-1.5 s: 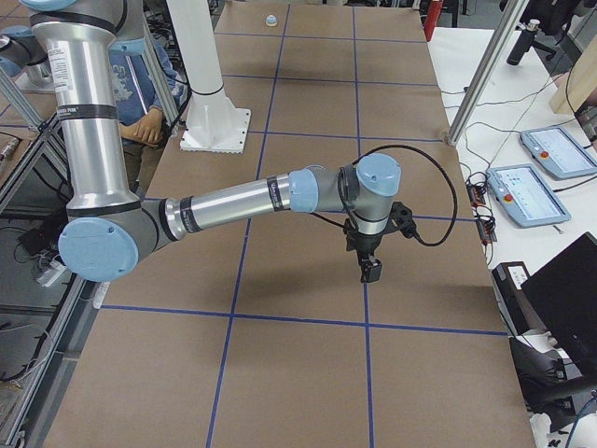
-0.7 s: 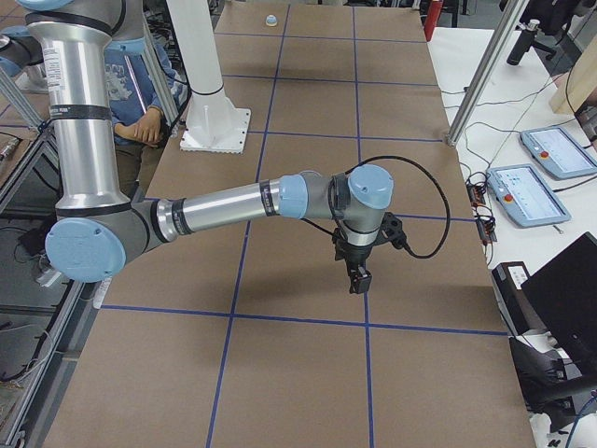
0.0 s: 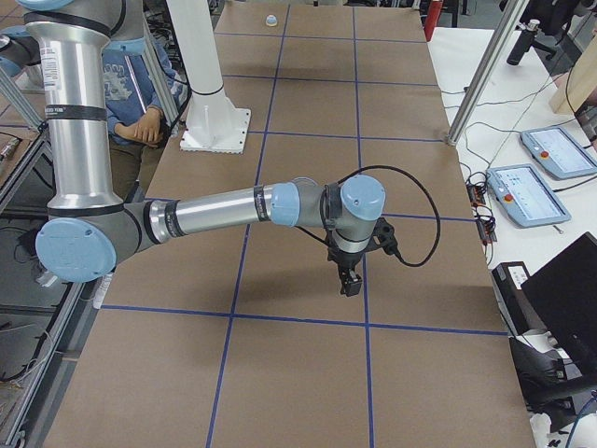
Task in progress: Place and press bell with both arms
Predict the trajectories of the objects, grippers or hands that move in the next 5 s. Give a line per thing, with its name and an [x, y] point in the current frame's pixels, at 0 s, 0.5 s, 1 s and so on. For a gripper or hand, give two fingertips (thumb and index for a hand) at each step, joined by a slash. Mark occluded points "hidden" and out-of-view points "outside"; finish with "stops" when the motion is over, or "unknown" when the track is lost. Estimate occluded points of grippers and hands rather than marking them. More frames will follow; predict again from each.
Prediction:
small blue and white bell: [271, 21] [271, 21] [271, 21] [271, 21] [271, 21] [271, 21] [271, 21] [271, 21] [270, 21] [276, 20] [289, 29]
robot's left gripper: [314, 3]/[312, 9] [295, 6]/[293, 13] [279, 9]/[277, 17] [271, 14]/[268, 21] [271, 19]/[267, 26] [272, 21]/[268, 28] [271, 22]/[267, 29] [270, 23]/[267, 29] [268, 25]/[265, 29] [273, 23]/[270, 27] [293, 27]/[290, 32]
robot's right gripper: [332, 261]/[345, 291] [329, 261]/[343, 290] [326, 259]/[340, 288] [323, 256]/[338, 284] [318, 252]/[333, 280] [317, 250]/[332, 278] [317, 250]/[332, 278] [317, 250]/[332, 277] [315, 246]/[330, 274] stops

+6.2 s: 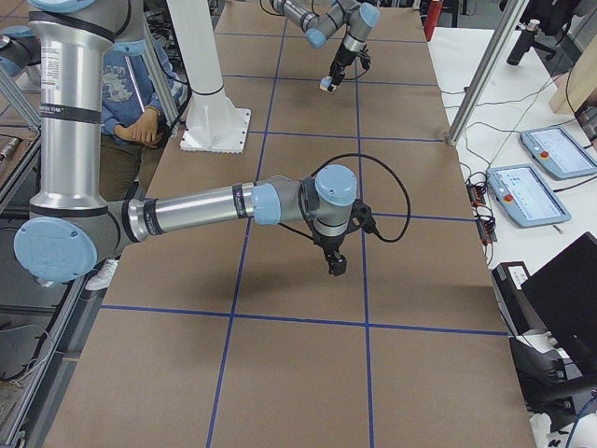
small blue and white bell: [326, 84] [331, 114] [331, 127] [328, 131] stops
robot's left gripper: [326, 86]/[327, 93] [331, 119]/[333, 128] [331, 127]/[333, 137] [328, 129]/[330, 139] [326, 131]/[328, 141] [330, 124]/[333, 137] [335, 106]/[340, 117] [329, 86]/[331, 95] [329, 78]/[330, 86] stops
robot's right gripper: [318, 244]/[332, 271] [319, 242]/[334, 270] [320, 241]/[334, 268] [320, 241]/[334, 268] [323, 238]/[336, 265] [335, 220]/[347, 246] [347, 181]/[355, 205] [341, 135]/[343, 153] [330, 120]/[330, 124] [327, 122]/[327, 122] [326, 125]/[326, 125]

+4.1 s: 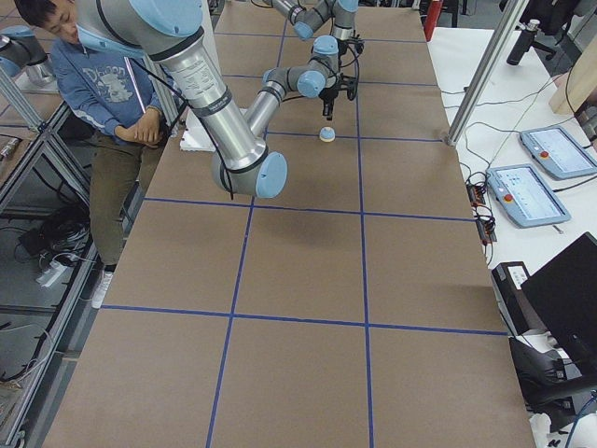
hand on the right: [137, 127]/[137, 138] [137, 127]/[137, 138] [137, 127]/[137, 138] [137, 127]/[137, 138] [137, 127]/[137, 138] [137, 127]/[137, 138] outside outside outside [136, 116]/[138, 123] [120, 90]/[117, 94]
robot's left gripper: [329, 77]/[331, 85] [329, 75]/[330, 84] [329, 75]/[330, 84] [328, 75]/[330, 84] [328, 75]/[330, 83] [327, 72]/[328, 81] [325, 59]/[325, 67] [324, 32]/[320, 39] [327, 9]/[322, 17] [328, 1]/[324, 8] [327, 1]/[324, 8]
robot's right gripper: [329, 120]/[329, 121] [326, 122]/[326, 122] [326, 126]/[326, 126] [324, 130]/[324, 130] [324, 130]/[324, 130] [327, 128]/[327, 128] [330, 161]/[330, 161] [336, 217]/[336, 217] [328, 259]/[329, 266] [322, 262]/[325, 285] [317, 261]/[321, 291]

